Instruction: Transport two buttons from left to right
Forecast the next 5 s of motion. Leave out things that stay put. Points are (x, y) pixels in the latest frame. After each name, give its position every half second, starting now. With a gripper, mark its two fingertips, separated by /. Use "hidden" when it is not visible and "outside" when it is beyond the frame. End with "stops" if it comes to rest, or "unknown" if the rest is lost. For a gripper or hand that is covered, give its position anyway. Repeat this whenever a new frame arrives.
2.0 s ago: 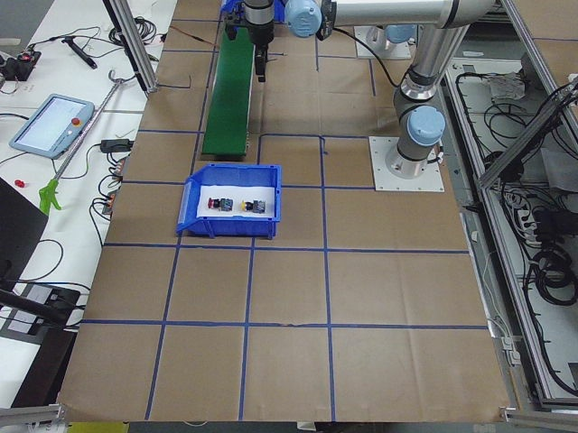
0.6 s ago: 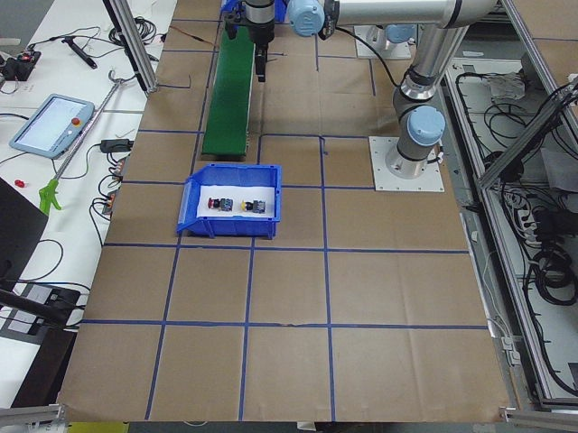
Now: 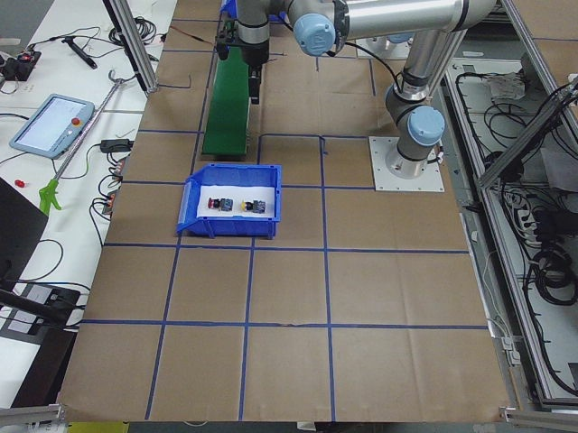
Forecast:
robot's left gripper: (256, 114)/(257, 93) (265, 160)/(267, 135) (263, 181)/(265, 156) (254, 194)/(257, 169) (251, 204)/(254, 181) (249, 205)/(253, 183) (248, 209)/(252, 187) (250, 213)/(253, 191) (254, 215)/(257, 193) (254, 215)/(256, 195) (253, 211)/(255, 199)

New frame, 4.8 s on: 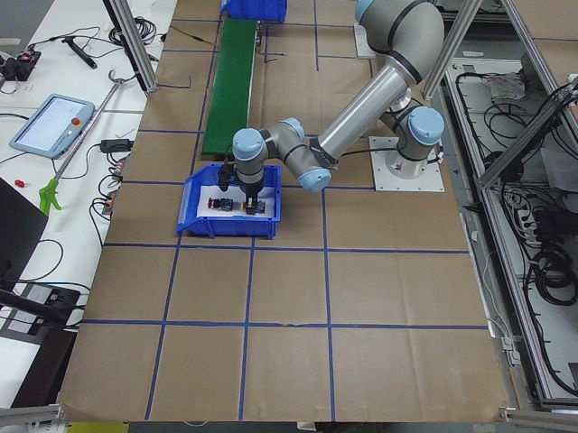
yellow-capped push button: (254, 207) (251, 198) (248, 188) (245, 178) (236, 147) (229, 127) (227, 123) stops
robot's left gripper: (253, 213)/(255, 196) (254, 212)/(255, 202) (253, 211)/(253, 202) (245, 187)/(246, 177) (239, 152)/(240, 141) (223, 116)/(224, 107) (222, 111)/(224, 103) (223, 119)/(225, 112) (224, 126)/(227, 118) (225, 128)/(227, 120) (220, 124)/(224, 108)

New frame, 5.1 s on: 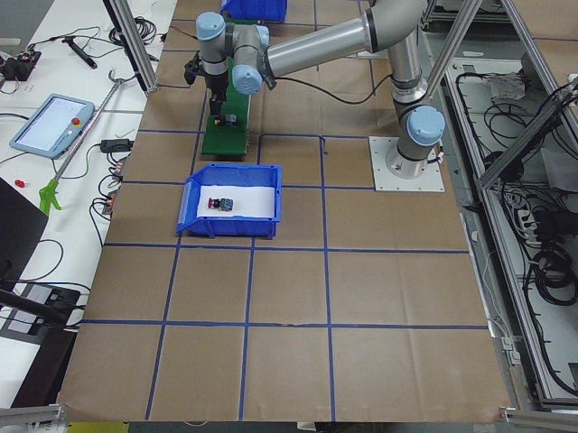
yellow-capped push button: (226, 120) (226, 116) hidden hidden hidden (228, 97) (229, 95) (229, 91) (230, 87) (231, 83) (231, 79)
robot's left gripper: (219, 120)/(224, 102) (223, 102)/(228, 84) (221, 132)/(225, 110) (227, 174)/(231, 150) (223, 191)/(227, 167) (219, 203)/(223, 180) (220, 209)/(224, 187) (224, 213)/(227, 190) (223, 215)/(226, 193) (223, 210)/(224, 200) (221, 203)/(222, 193)

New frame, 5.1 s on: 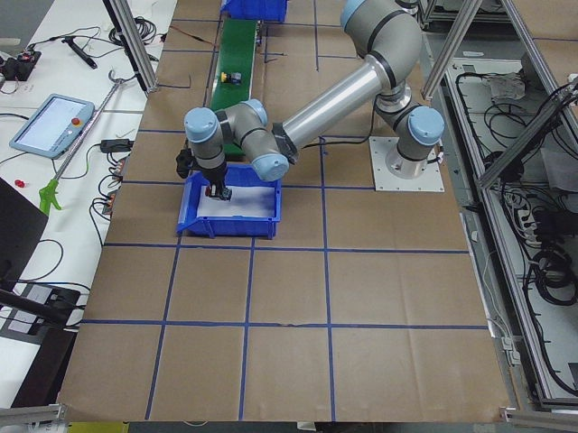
yellow-capped push button: (231, 78) hidden hidden hidden hidden hidden hidden hidden hidden (235, 44) (235, 42)
red-capped push button: (219, 192) (220, 170) (221, 148) (223, 129) (224, 119) (222, 125) (222, 124) (221, 123) (221, 120) (222, 116) (223, 110)
robot's left gripper: (221, 199)/(223, 189) (229, 178)/(230, 168) (225, 152)/(226, 143) (226, 117)/(227, 109) (229, 125)/(229, 117) (225, 133)/(225, 125) (223, 137)/(224, 126) (221, 127)/(223, 108) (229, 100)/(229, 81) (253, 83)/(254, 64) (262, 82)/(262, 63)
robot's right gripper: (289, 3)/outside (289, 3)/outside (289, 3)/outside (289, 3)/outside (289, 3)/outside (289, 3)/outside (284, 5)/outside (256, 14)/(256, 2) (245, 30)/(246, 19) (238, 39)/(239, 30) (240, 48)/(242, 37)

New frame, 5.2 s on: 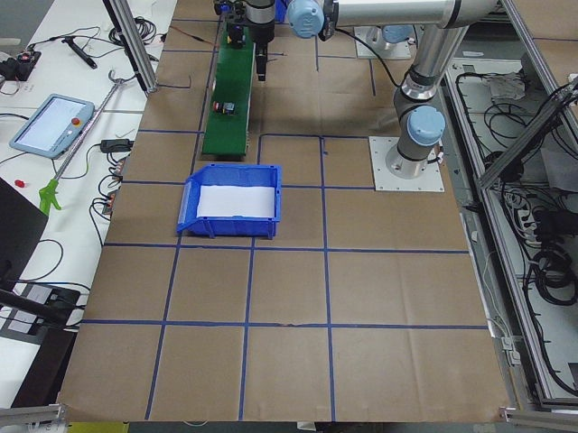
red-capped push button: (224, 107) (224, 103) (224, 99) (225, 95) (226, 92) (227, 88) (227, 84) (227, 80) (228, 76) (229, 72) (229, 68)
robot's right gripper: (241, 49)/(243, 40) (242, 46)/(242, 41) (237, 23)/(238, 18) outside outside outside (271, 1)/outside (274, 5)/(273, 2) (274, 3)/outside outside outside

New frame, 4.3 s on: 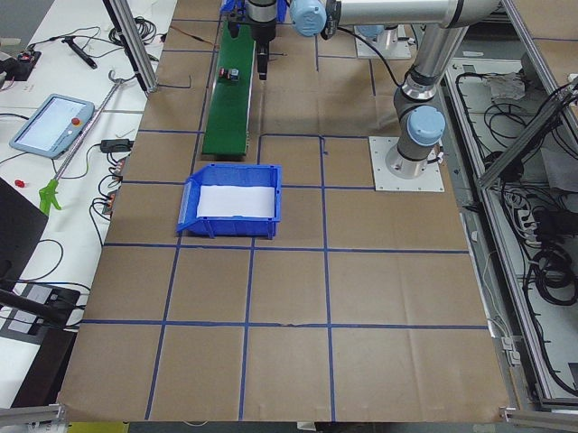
red-capped push button: (228, 74) (229, 70) (229, 65) (230, 62) (231, 59) (231, 55) (232, 52) (232, 49) (232, 46) (233, 43) (233, 39)
robot's right gripper: outside outside outside outside (239, 4)/outside (234, 21)/(235, 10) (236, 34)/(237, 23) (236, 38)/(238, 27) (233, 40)/(235, 30) stops

